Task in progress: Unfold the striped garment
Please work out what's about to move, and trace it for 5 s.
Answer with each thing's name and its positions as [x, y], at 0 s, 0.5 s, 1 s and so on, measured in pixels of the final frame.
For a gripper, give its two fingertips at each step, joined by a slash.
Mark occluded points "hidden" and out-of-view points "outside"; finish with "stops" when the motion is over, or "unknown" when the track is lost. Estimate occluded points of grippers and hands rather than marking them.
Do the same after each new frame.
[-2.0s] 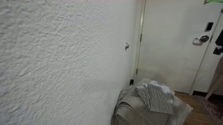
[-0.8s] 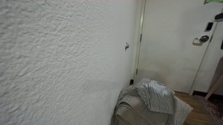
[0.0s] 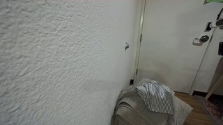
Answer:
gripper: outside [213, 56]/outside [196, 50]/[216, 54] [182, 52]/[197, 57] [172, 58]/[185, 62] [173, 60]/[185, 64] [173, 64]/[185, 68] [165, 68]/[175, 71] [156, 75]/[166, 78] [155, 76]/[166, 79] [155, 77]/[166, 80]

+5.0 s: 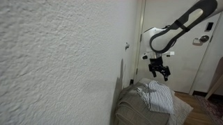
gripper: [155, 77]/[166, 80] [151, 76]/[160, 80] [148, 79]/[156, 83] [147, 80]/[155, 84] [146, 80]/[154, 84] [145, 80]/[154, 84] [145, 80]/[154, 84] [145, 82]/[153, 85] [146, 82]/[155, 86] [149, 84]/[158, 87] [149, 85]/[159, 88]

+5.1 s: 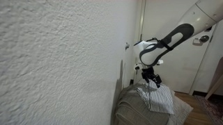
gripper: [149, 84]/[158, 87] [148, 79]/[158, 83] [151, 79]/[160, 83] [152, 81]/[161, 85] [151, 83]/[161, 86] [149, 82]/[159, 86] [148, 83]/[158, 87] [147, 83]/[157, 87] [147, 83]/[157, 86] [149, 83]/[158, 87] [149, 84]/[159, 87]

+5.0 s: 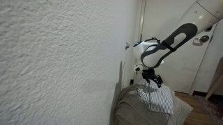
striped garment: [158, 97] [158, 97] [158, 97] [158, 97] [154, 89] [144, 70] [149, 62] [162, 59] [167, 54] [190, 51] [210, 54]
gripper: [149, 84]/[159, 87] [152, 83]/[159, 86] [156, 83]/[157, 84] [156, 82]/[156, 82] [146, 64]/[147, 64] [145, 39]/[146, 39] [154, 15]/[154, 15] outside outside outside outside

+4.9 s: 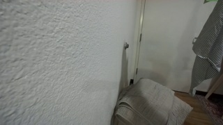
striped garment: [211, 52] [208, 60] [180, 67] [159, 74] [157, 80] [159, 85] [161, 89] [162, 95] [163, 100] [164, 104] [163, 104]
gripper: outside outside [190, 13]/[190, 13] [170, 36]/[170, 37] [163, 55]/[163, 55] [163, 80]/[163, 81] [167, 103]/[167, 104] outside outside outside outside

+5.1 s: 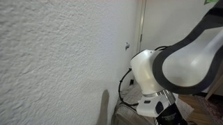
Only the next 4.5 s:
gripper: outside outside [139, 85]/[156, 88] [138, 63]/[149, 69] [146, 59]/[154, 65] [154, 66]/[160, 71] [157, 72]/[159, 74] [159, 77]/[159, 77] [162, 85]/[162, 85] [160, 84]/[160, 84]

